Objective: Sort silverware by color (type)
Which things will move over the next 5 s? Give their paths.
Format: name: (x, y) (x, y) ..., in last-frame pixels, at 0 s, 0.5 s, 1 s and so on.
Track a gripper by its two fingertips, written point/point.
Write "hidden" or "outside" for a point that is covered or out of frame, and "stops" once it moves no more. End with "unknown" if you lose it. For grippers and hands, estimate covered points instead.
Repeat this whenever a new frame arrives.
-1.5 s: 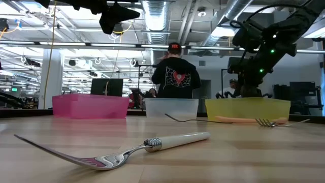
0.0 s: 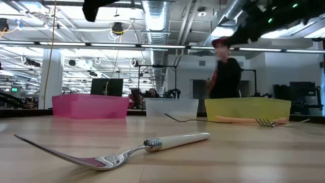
robot's left gripper: outside outside outside (99, 0)/outside (99, 12)/outside (99, 19)/(98, 6) (102, 25)/(102, 12) (106, 29)/(106, 16) (115, 32)/(115, 19) (133, 28)/(134, 13) (165, 31)/(170, 17)
robot's right gripper: (222, 44)/(224, 45) outside outside/(278, 1) (281, 1)/(272, 12) (281, 1)/(272, 12) (279, 3)/(270, 14) stops

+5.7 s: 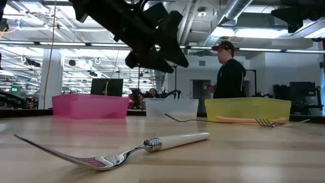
robot's left gripper: (173, 69)/(186, 63) (161, 74)/(176, 70) (156, 77)/(171, 75) (166, 79)/(179, 76) (158, 88)/(171, 85) (152, 94)/(164, 92) (153, 99)/(166, 97) (154, 111)/(167, 110) (161, 109)/(175, 106) (158, 110)/(172, 106) (158, 110)/(173, 106)

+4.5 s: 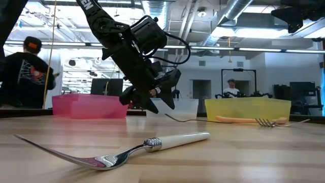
dark metal fork: (198, 120) (198, 120) (198, 120) (198, 120) (202, 120) (212, 120) (212, 119) (210, 116) (202, 109) (194, 102) (185, 99)
robot's left gripper: (158, 110)/(172, 106) (158, 110)/(173, 106) (163, 114)/(179, 109) (167, 120)/(180, 116) (171, 119)/(175, 118) (178, 116)/(179, 116) (178, 117)/(179, 117) (178, 110)/(178, 110) (174, 100)/(175, 100) (167, 84)/(167, 84) (168, 64)/(168, 64)
robot's right gripper: (279, 4)/(270, 15) (279, 4)/(270, 15) (279, 4)/(270, 15) (279, 4)/(270, 15) (279, 4)/(270, 15) (279, 4)/(270, 15) (279, 4)/(270, 15) (279, 4)/(270, 15) (279, 4)/(270, 15) (279, 4)/(270, 15) (272, 11)/(265, 21)

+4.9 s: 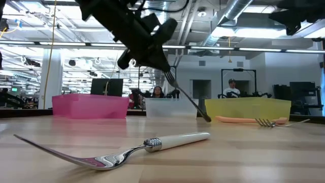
dark metal fork: (187, 97) (173, 108) (159, 119) (159, 119) (159, 119) (159, 119) (159, 119) (158, 118) (155, 118) (153, 117) (158, 118)
robot's left gripper: (168, 69)/(168, 69) (167, 61)/(167, 61) (151, 76)/(153, 77) (145, 78)/(150, 81) (138, 68)/(142, 71) (133, 51)/(137, 51) (120, 19)/(123, 16) (98, 19)/(100, 11) (94, 14)/(96, 5) stops
robot's right gripper: (275, 7)/(268, 18) (249, 38)/(246, 45) (240, 48)/(236, 56) (220, 62)/(219, 67) (194, 75)/(195, 77) (157, 87)/(162, 86) (145, 106)/(151, 103) (144, 106)/(151, 104) (137, 115)/(144, 112) (138, 126)/(145, 123) (144, 129)/(145, 128)

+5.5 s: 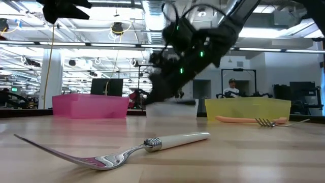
dark metal fork: (167, 102) (194, 95) (221, 88) (248, 81) (250, 90) (251, 96) hidden hidden hidden hidden hidden
robot's left gripper: (89, 17)/(91, 8) (83, 19)/(85, 10) (78, 14)/(77, 3) stops
robot's right gripper: (144, 106)/(145, 106) (158, 68)/(159, 68) (206, 66)/(206, 66) (231, 90)/(231, 90) (235, 99)/(235, 99) (239, 110)/(239, 110) (236, 109)/(236, 109) (241, 121)/(240, 121) (242, 119)/(242, 119) (239, 108)/(239, 110) (234, 76)/(233, 79)

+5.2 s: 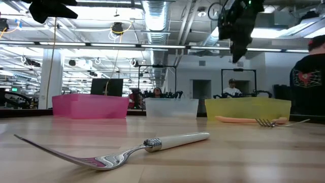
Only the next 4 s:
robot's right gripper: (237, 60)/(236, 63) (272, 19)/(270, 24) outside (312, 22)/(310, 31) outside/(270, 1) outside (286, 43)/(268, 52) (286, 86)/(261, 88) (295, 103)/(272, 100)

